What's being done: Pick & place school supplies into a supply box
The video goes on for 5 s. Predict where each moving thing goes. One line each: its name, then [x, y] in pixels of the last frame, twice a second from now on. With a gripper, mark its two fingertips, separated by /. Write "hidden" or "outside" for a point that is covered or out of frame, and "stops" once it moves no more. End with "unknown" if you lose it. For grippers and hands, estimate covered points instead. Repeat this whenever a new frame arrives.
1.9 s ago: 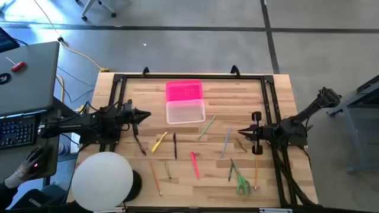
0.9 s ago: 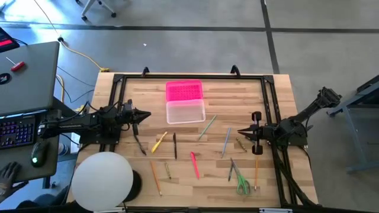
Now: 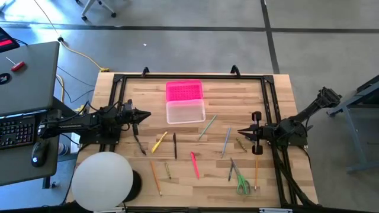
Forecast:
robot's left gripper: [151, 113]/[151, 115] [151, 113]/[151, 115] [151, 113]/[151, 115] [151, 113]/[151, 115] [151, 113]/[151, 115] [151, 113]/[151, 115] [151, 113]/[151, 114] [150, 111]/[151, 113] [150, 110]/[150, 111] [150, 108]/[150, 109] [146, 103]/[148, 106]
robot's right gripper: [238, 132]/[238, 132] [238, 132]/[238, 132] [238, 132]/[238, 132] [238, 132]/[238, 132] [238, 132]/[238, 132] [238, 132]/[238, 132] [238, 132]/[238, 132] [238, 131]/[238, 131] [240, 125]/[240, 125] [242, 121]/[242, 121] [243, 122]/[243, 122]

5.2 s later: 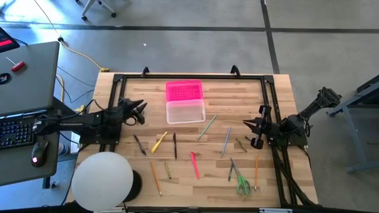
robot's left gripper: [144, 101]/[147, 104] [143, 107]/[147, 110] [139, 111]/[144, 113] [141, 111]/[142, 111] [154, 109]/[154, 109] [159, 112]/[160, 113] [166, 118]/[168, 119] [166, 122]/[167, 123] [165, 121]/[165, 121] [168, 117]/[168, 117] [181, 104]/[182, 104]

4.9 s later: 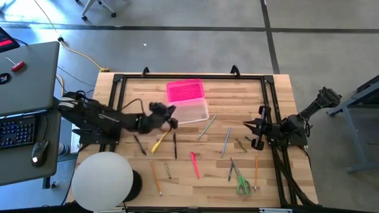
light green pencil: [207, 127] [207, 127] [207, 127] [207, 127] [207, 127] [207, 127] [207, 127] [207, 127] [207, 128] [208, 130] [209, 141]
robot's left gripper: [177, 106]/[177, 106] [196, 104]/[197, 105] [197, 103]/[200, 106] [195, 100]/[197, 104] [177, 104]/[180, 108] [174, 97]/[177, 101] stops
robot's right gripper: [243, 124]/[243, 124] [245, 120]/[245, 120] [244, 120]/[244, 120] [244, 120]/[244, 120] [240, 126]/[240, 125] [234, 121]/[235, 117] [217, 125]/[216, 119] [209, 133]/[207, 128] [204, 135]/[202, 130] [205, 139]/[204, 136] [207, 148]/[207, 147]

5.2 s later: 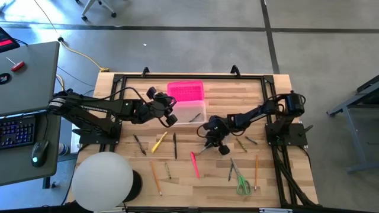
light green pencil: [209, 145] [210, 145] [211, 145] [210, 145] [209, 130] hidden [191, 112] stops
robot's right gripper: [207, 150]/[206, 148] [209, 150]/[207, 147] [211, 149]/[210, 147] [210, 147]/[210, 147] [205, 141]/[205, 140] [188, 114]/[188, 114] [182, 113]/[182, 111] [185, 111]/[185, 108] [192, 112]/[192, 110] [195, 110]/[195, 110] [202, 118]/[202, 116]

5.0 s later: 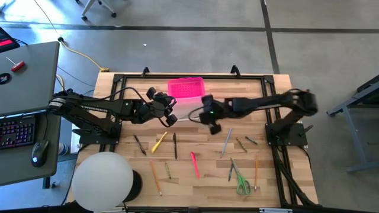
robot's right gripper: [202, 118]/[202, 116] [218, 142]/[216, 140] [224, 148]/[222, 146] [220, 152]/[218, 150] [215, 156]/[213, 155] [213, 155]/[213, 155] [215, 154]/[214, 153] [217, 151]/[216, 150] [217, 151]/[216, 150] [213, 151]/[212, 151] [194, 135]/[194, 135]

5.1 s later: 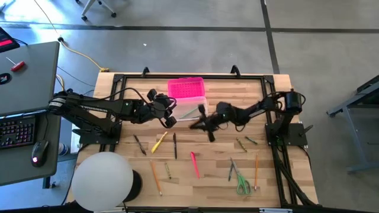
dark green crayon: [251, 140] [251, 140] [251, 140] [251, 140] [251, 140] hidden hidden hidden hidden hidden [206, 110]
robot's right gripper: [189, 127]/[189, 127] [174, 123]/[174, 122] [172, 115]/[171, 113] [181, 108]/[180, 106] [220, 106]/[220, 106] [236, 133]/[236, 131] [249, 143]/[250, 140] [252, 141]/[254, 138] [249, 141]/[251, 138] [233, 135]/[233, 135] [201, 107]/[201, 107]

